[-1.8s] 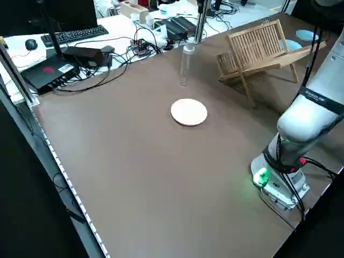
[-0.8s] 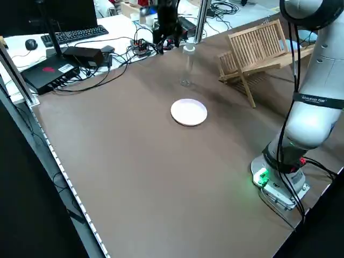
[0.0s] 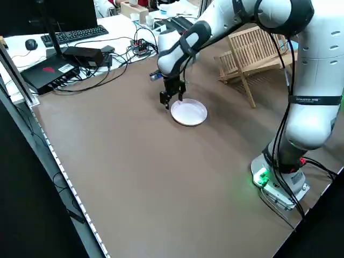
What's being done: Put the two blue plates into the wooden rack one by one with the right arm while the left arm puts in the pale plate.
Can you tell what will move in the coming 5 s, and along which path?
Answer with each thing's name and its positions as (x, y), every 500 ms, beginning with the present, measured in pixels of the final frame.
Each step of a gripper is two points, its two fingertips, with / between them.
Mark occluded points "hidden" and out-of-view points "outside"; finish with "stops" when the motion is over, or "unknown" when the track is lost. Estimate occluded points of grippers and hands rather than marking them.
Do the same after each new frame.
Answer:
pale pink plate: (189, 112) (189, 112) (189, 112) (194, 101) (203, 83) (217, 70) (239, 63) (260, 56) (267, 56) (267, 60) (267, 61)
blue plate: (289, 46) (289, 46) (289, 46) (293, 39) (300, 29) (303, 26) (300, 32) (297, 37) (300, 35) (306, 29) (305, 32)
left gripper: (167, 109)/(181, 101) (170, 113)/(180, 107) (173, 118)/(178, 114) (178, 108)/(181, 106) (185, 89)/(187, 86) (201, 75)/(203, 72) (226, 67)/(229, 64) (252, 59)/(254, 56) (257, 54)/(259, 50) (250, 51)/(253, 45) (235, 42)/(241, 37)
right gripper: outside outside outside outside outside (314, 25)/(317, 23) (312, 29)/(314, 27) (309, 33)/(312, 31) (312, 31)/(315, 29) (317, 26)/(320, 24) (316, 29)/(319, 27)

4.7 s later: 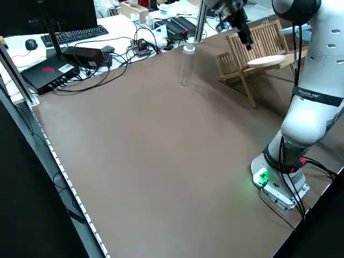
blue plate: (307, 27) (304, 34) (300, 40) (296, 47) (294, 52) stops
left gripper: (248, 49)/(252, 44) (228, 38)/(236, 33) (207, 27)/(220, 23) (190, 16)/(207, 14) (190, 10)/(208, 7) (193, 9)/(211, 7) (194, 11)/(211, 9) (194, 13)/(211, 10) stops
right gripper: (319, 25)/(322, 23) (315, 31)/(318, 29) (311, 37)/(314, 35) (308, 42)/(311, 39) (309, 39)/(315, 35) (315, 29)/(322, 27) (317, 30)/(324, 28) (318, 32)/(325, 29) (320, 33)/(326, 31) (320, 36)/(325, 33) (320, 38)/(325, 35)

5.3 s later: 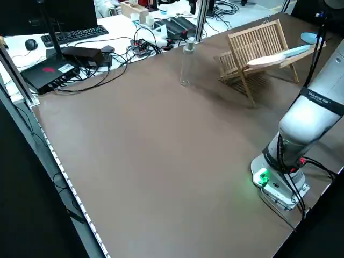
blue plate: (312, 38) (313, 35) (315, 32) (317, 29) (320, 23) (318, 22) (308, 30) (298, 39) (292, 45) (291, 48) (291, 50)
right gripper: (320, 39)/(324, 37) (322, 36)/(325, 34) (323, 33)/(326, 31) (325, 29)/(328, 27) (329, 22)/(331, 21) (328, 20)/(331, 19) (319, 28)/(321, 26) (309, 35)/(311, 34) (304, 40)/(307, 38) (304, 41)/(308, 40) outside

